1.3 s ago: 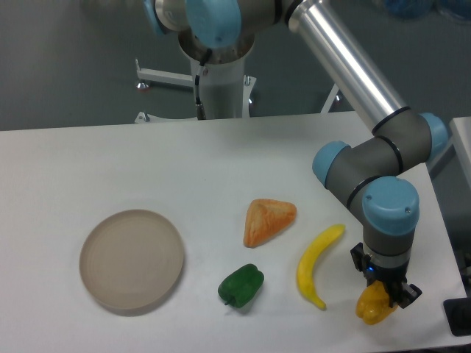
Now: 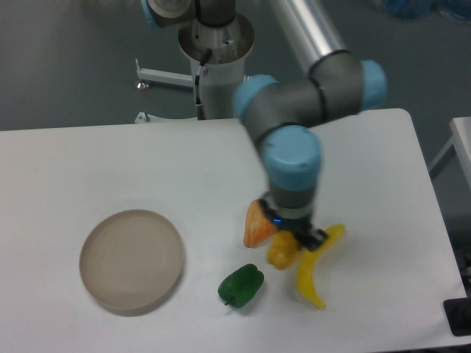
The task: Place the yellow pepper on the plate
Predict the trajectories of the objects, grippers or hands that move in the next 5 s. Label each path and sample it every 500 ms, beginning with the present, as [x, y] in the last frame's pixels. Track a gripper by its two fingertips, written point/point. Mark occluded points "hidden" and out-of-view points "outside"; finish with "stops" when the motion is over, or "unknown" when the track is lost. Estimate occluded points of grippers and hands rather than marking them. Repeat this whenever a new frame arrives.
yellow pepper: [285, 249] [193, 244] [138, 238] [124, 238] [124, 241] stops
gripper: [301, 241]/[287, 230] [206, 235]/[192, 227] [149, 229]/[136, 220] [132, 231]/[120, 222] [132, 239]/[119, 229] [134, 240]/[119, 229] [146, 246]/[116, 225] [209, 247]/[177, 225] [270, 248]/[238, 223] [291, 249]/[257, 225] [294, 248]/[259, 224]

